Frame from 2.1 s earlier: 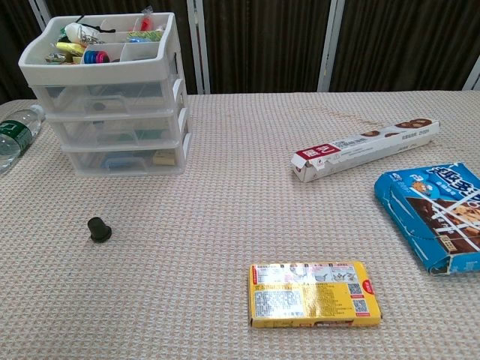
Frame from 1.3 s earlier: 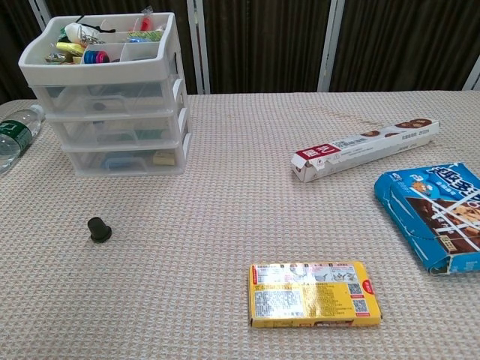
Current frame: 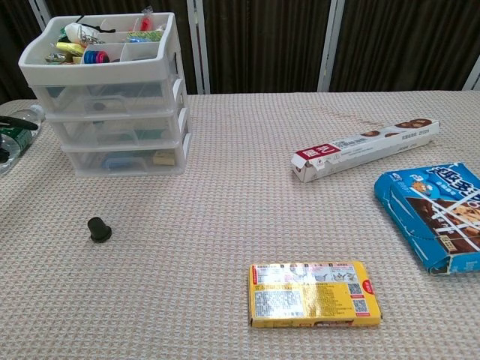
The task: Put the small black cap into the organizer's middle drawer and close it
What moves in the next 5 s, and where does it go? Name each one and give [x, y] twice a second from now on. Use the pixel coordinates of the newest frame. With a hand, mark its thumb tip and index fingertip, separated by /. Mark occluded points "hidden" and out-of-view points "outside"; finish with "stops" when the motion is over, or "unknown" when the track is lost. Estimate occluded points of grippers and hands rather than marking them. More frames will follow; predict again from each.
translucent middle drawer: [118, 128] [118, 128] [118, 128] [118, 128] [118, 128] [120, 128] [119, 133] [118, 137] stops
left robot hand: [2, 138]/[37, 128] [59, 146]/[87, 137] [83, 147]/[110, 139] [99, 145]/[124, 139] [108, 143]/[133, 141] [117, 146]/[142, 144] [111, 155]/[141, 153] [80, 146]/[118, 145] [44, 125]/[85, 127] [33, 123]/[70, 129] [41, 136]/[72, 149]

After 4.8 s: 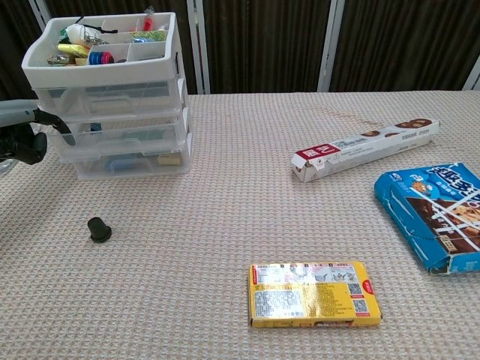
translucent middle drawer: [118, 137] [117, 142] [115, 151] [114, 154] [114, 155] [114, 155] [114, 155] [114, 155] [113, 154] [112, 152] [111, 151]
left robot hand: [41, 135]/[73, 144] [41, 139]/[71, 157] [33, 149]/[66, 169] [29, 139]/[70, 150] [25, 157]/[71, 108] [32, 200]/[67, 149] [41, 231]/[81, 203] [55, 236]/[100, 211] [66, 234]/[109, 212] [75, 230]/[113, 211] [80, 230]/[109, 216]

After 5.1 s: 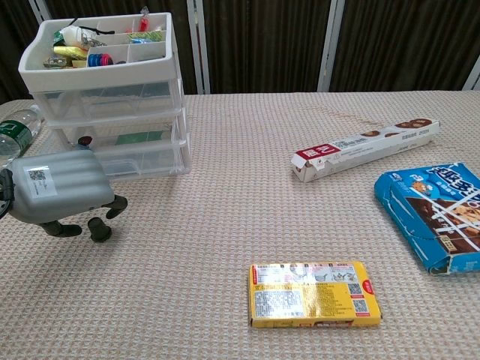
small black cap: [99, 230] [97, 231] [107, 209] [111, 138] [108, 153] [106, 161] [106, 161] [106, 160] [107, 153] [113, 136] [112, 133]
translucent middle drawer: [111, 151] [111, 151] [111, 151] [111, 151] [111, 151] [111, 151] [111, 151] [111, 150] [113, 144] [118, 132] [117, 130]
left robot hand: [80, 230]/[108, 218] [86, 228]/[103, 221] [95, 206]/[111, 199] [98, 136]/[114, 127] [92, 132]/[122, 110] [67, 148]/[125, 123] [26, 185]/[109, 174] [13, 215]/[83, 220] [20, 202]/[91, 201] [25, 186]/[87, 177] [14, 179]/[74, 159]

